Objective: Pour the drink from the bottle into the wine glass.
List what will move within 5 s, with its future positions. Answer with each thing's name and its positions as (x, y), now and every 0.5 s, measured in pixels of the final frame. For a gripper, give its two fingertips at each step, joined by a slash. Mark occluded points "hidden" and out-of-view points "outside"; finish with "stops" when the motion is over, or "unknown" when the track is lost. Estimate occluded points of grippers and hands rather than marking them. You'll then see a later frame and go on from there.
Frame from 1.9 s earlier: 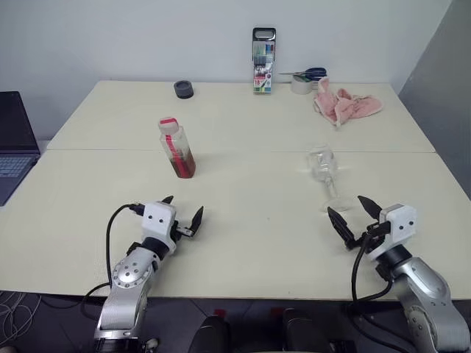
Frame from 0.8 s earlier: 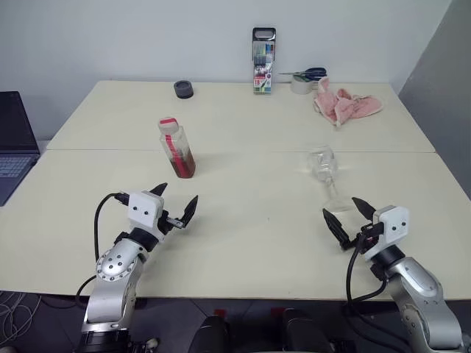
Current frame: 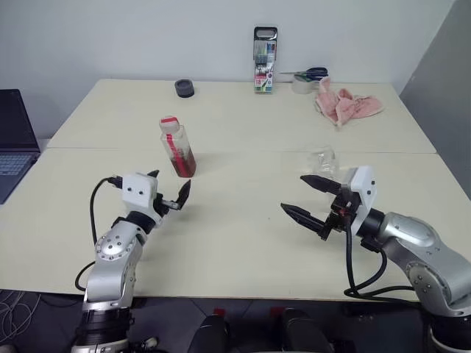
clear bottle with red drink: (178, 151) (178, 151) (178, 151) (178, 151) (192, 158) (216, 169) (240, 180) (263, 193) (263, 192) (263, 192) (269, 191)
bottle cap with red stripe: (169, 124) (169, 122) (169, 121) (169, 121) (184, 129) (211, 141) (237, 153) (265, 168) (267, 170) (267, 170) (272, 168)
left gripper: (159, 170)/(191, 179) (158, 158)/(189, 166) (161, 144)/(192, 150) (162, 131)/(193, 135) (182, 135)/(207, 140) (213, 146)/(231, 155) (244, 157)/(255, 171) (272, 173)/(280, 192) (273, 173)/(279, 193) (273, 173)/(278, 193) (278, 172)/(284, 193)
right gripper: (280, 204)/(300, 177) (272, 209)/(287, 178) (268, 210)/(282, 176) (267, 209)/(281, 176) (270, 205)/(285, 172) (275, 199)/(292, 167) (279, 194)/(299, 163) (266, 190)/(288, 159) (253, 180)/(277, 153) (253, 174)/(268, 157) (263, 180)/(270, 155)

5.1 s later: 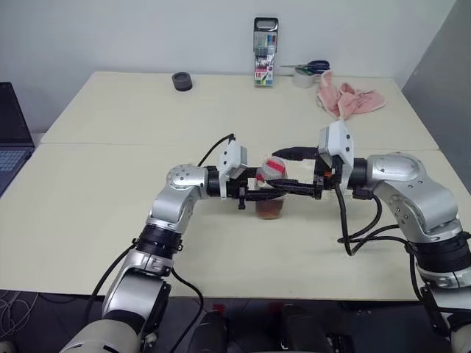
clear bottle with red drink: (271, 190) (272, 185) (273, 181) (274, 181) (274, 181) (274, 178) (274, 185) (272, 183) (273, 180) (273, 180) (275, 185)
bottle cap with red stripe: (274, 168) (275, 162) (277, 158) (278, 158) (277, 158) (278, 155) (278, 162) (276, 159) (277, 157) (278, 156) (281, 163)
left gripper: (280, 172)/(286, 193) (280, 167)/(286, 187) (280, 163)/(286, 182) (280, 163)/(286, 182) (280, 163)/(286, 182) (280, 161)/(286, 180) (281, 167)/(288, 188) (279, 165)/(285, 185) (279, 162)/(285, 182) (280, 162)/(286, 181) (283, 169)/(290, 188)
right gripper: (266, 182)/(272, 154) (261, 165)/(279, 143) (258, 150)/(284, 135) (256, 154)/(281, 138) (255, 151)/(282, 136) (258, 148)/(278, 138) (260, 167)/(269, 149) (258, 165)/(273, 144) (257, 152)/(278, 136) (258, 147)/(275, 136) (261, 163)/(272, 146)

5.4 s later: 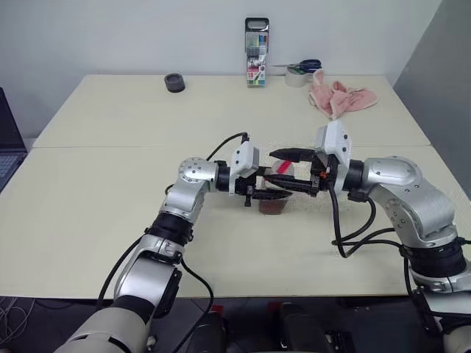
clear bottle with red drink: (276, 189) (269, 183) (270, 184) (270, 184) (267, 184) stops
bottle cap with red stripe: (283, 168) (273, 160) (274, 161) (274, 161) (272, 160) stops
left gripper: (286, 174)/(292, 194) (276, 166)/(281, 187) (277, 166)/(283, 188) (276, 167)/(283, 188) (274, 166)/(280, 188) stops
right gripper: (263, 176)/(269, 154) (260, 173)/(280, 141) (259, 164)/(283, 137) (267, 170)/(291, 144) (262, 173)/(285, 145) (258, 173)/(281, 142) (255, 167)/(278, 138) (254, 166)/(279, 137) (258, 167)/(281, 141) (258, 170)/(282, 142) (262, 170)/(286, 143)

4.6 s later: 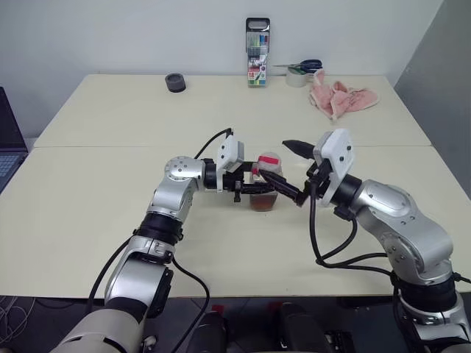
clear bottle with red drink: (265, 184) (265, 184) (265, 184) (266, 184) (268, 184) (268, 185) (267, 186) (251, 176) (220, 160) (185, 153) (149, 146)
bottle cap with red stripe: (269, 162) (269, 162) (269, 162) (269, 162) (272, 162) (282, 158) (297, 150) (340, 170) (354, 207) hidden hidden
left gripper: (272, 168)/(278, 188) (272, 168)/(279, 188) (272, 168)/(279, 189) (273, 168)/(280, 189) (275, 168)/(281, 189) (276, 168)/(283, 189) (276, 169)/(284, 190) (257, 158)/(267, 175) (220, 141)/(234, 153) (177, 135)/(196, 142) (134, 129)/(158, 130)
right gripper: (258, 170)/(282, 142) (263, 170)/(287, 143) (259, 177)/(281, 148) (257, 183)/(278, 151) (255, 175)/(276, 146) (265, 165)/(283, 140) (282, 153)/(295, 136) (333, 163)/(341, 155) (336, 187)/(340, 179) (279, 180)/(291, 162) (222, 174)/(241, 146)

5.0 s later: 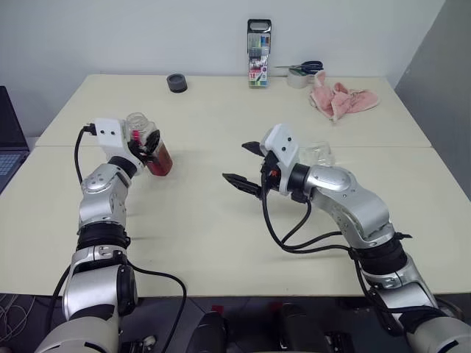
clear wine glass: (322, 172) (322, 172) (322, 172) (322, 172) (322, 172) (322, 171) (320, 170) (316, 135) (316, 143) (303, 150) (280, 151)
left gripper: (134, 129)/(158, 130) (134, 140)/(166, 144) (126, 165)/(158, 171) (197, 189)/(217, 210) (228, 185)/(237, 217) (234, 192)/(240, 226) (238, 197)/(244, 231) (234, 185)/(244, 215) (235, 182)/(247, 210) (222, 180)/(237, 207) (201, 178)/(219, 201)
right gripper: (222, 174)/(241, 146) (218, 176)/(238, 147) (229, 187)/(248, 157) (295, 171)/(316, 153) (320, 173)/(324, 170) (316, 180)/(319, 177) (317, 181)/(320, 178) (305, 150)/(312, 147) (304, 155)/(312, 153) (291, 162)/(300, 159) (269, 164)/(277, 162)

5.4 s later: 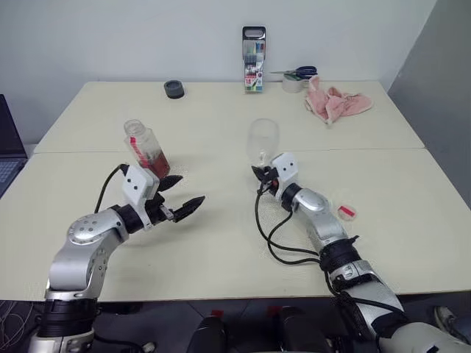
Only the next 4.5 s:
clear wine glass: (262, 152) (253, 157) (255, 156) (255, 156) (256, 156) (262, 157) stops
left gripper: (183, 176)/(205, 196) (182, 171)/(203, 193) (193, 154)/(213, 181) (196, 154)/(219, 179) (172, 171)/(198, 188) (132, 179)/(163, 188) (132, 158)/(162, 168) (134, 151)/(163, 161) (135, 145)/(164, 155) (137, 142)/(166, 149)
right gripper: (252, 166)/(260, 163) (244, 168)/(254, 166) (233, 176)/(255, 154) (249, 179)/(269, 160) (259, 211)/(275, 185) (248, 231)/(261, 196) (246, 227)/(258, 193) (244, 224)/(255, 188) (238, 214)/(251, 177) (238, 213)/(250, 176)

